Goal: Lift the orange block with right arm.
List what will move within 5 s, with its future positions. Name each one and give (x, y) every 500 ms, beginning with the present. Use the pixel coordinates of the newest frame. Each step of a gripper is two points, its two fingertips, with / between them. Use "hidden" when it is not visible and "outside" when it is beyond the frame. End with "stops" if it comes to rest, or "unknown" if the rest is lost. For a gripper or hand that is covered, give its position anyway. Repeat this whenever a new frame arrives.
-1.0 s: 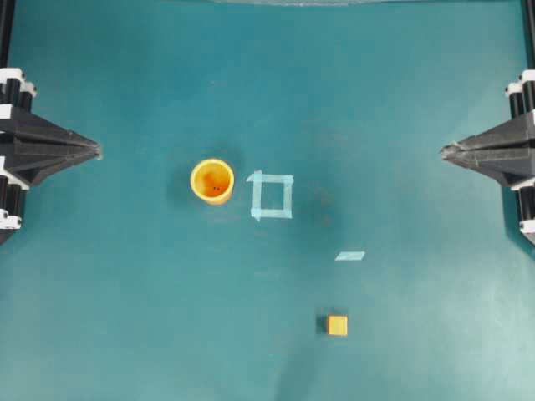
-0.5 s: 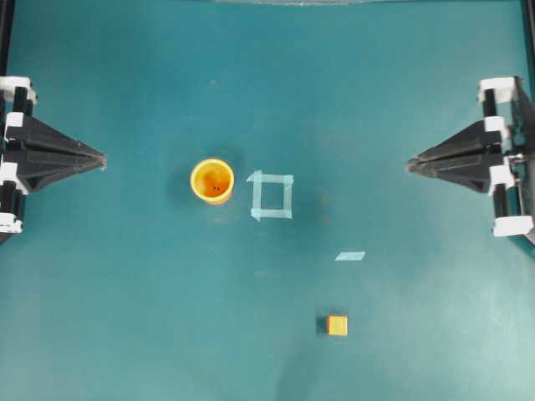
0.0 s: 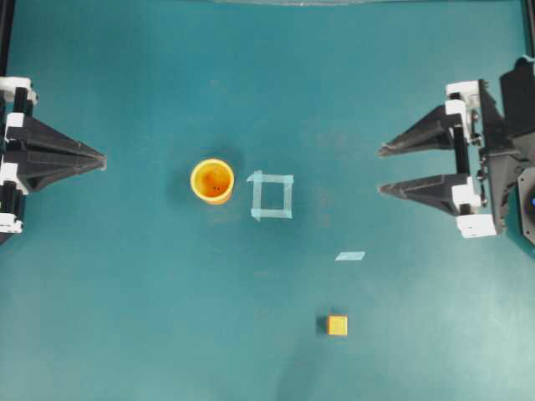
robot's right gripper: (388, 201)/(386, 140) (370, 246)/(365, 182) (356, 288)/(352, 226) (345, 323)/(346, 263) (351, 340)/(352, 282) (341, 355)/(340, 298) (339, 354)/(338, 298) (340, 349)/(340, 300) (345, 342)/(344, 302) (350, 346)/(349, 302) (354, 350)/(353, 302)

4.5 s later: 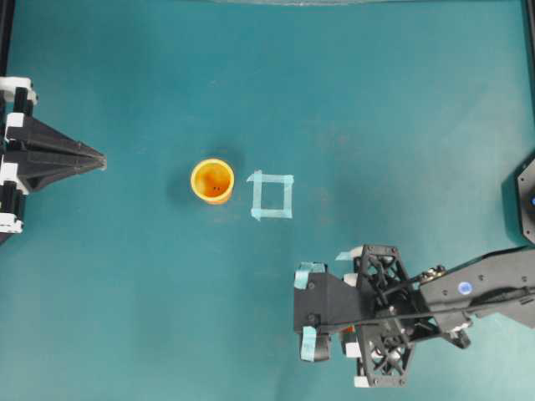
orange block: (344, 323) (346, 326) (348, 328) (352, 328) (355, 328) (358, 328) stops
robot's right gripper: (350, 346)/(349, 302) (354, 350)/(354, 302) (353, 354)/(352, 304) (359, 353)/(359, 301) (358, 357)/(357, 303) (364, 356)/(363, 301) stops

